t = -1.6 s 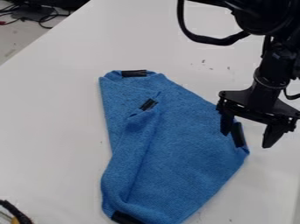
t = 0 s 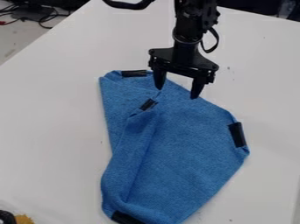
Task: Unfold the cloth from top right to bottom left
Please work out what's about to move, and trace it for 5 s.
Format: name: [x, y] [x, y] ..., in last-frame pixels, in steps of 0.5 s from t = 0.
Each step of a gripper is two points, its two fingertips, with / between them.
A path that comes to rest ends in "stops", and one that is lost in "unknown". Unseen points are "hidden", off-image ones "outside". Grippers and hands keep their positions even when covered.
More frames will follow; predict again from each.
blue cloth with black taped corners: [165, 147] [165, 147] [165, 147] [166, 147] [166, 147] [166, 147] [165, 147] [165, 147] [158, 147] [145, 145] [133, 143]
black robot gripper: [159, 89]/[193, 99] [147, 92]/[180, 101] [135, 95]/[167, 104] [127, 98]/[158, 106] [136, 99]/[167, 109] [140, 103]/[167, 113] [150, 114]/[160, 114] [149, 112]/[155, 111] [128, 109]/[133, 108] [91, 112]/[96, 111] [54, 114]/[59, 113]

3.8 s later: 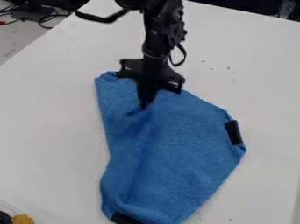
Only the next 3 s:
blue cloth with black taped corners: [163, 147] [150, 145] [138, 144] [127, 142] [122, 143] [118, 144] [100, 146]
black robot gripper: [143, 108]/[148, 107] [106, 111]/[111, 110] [69, 113]/[74, 112] [38, 116]/[43, 116] [29, 123]/[38, 124] [5, 119]/[32, 123] [0, 125]/[12, 130]

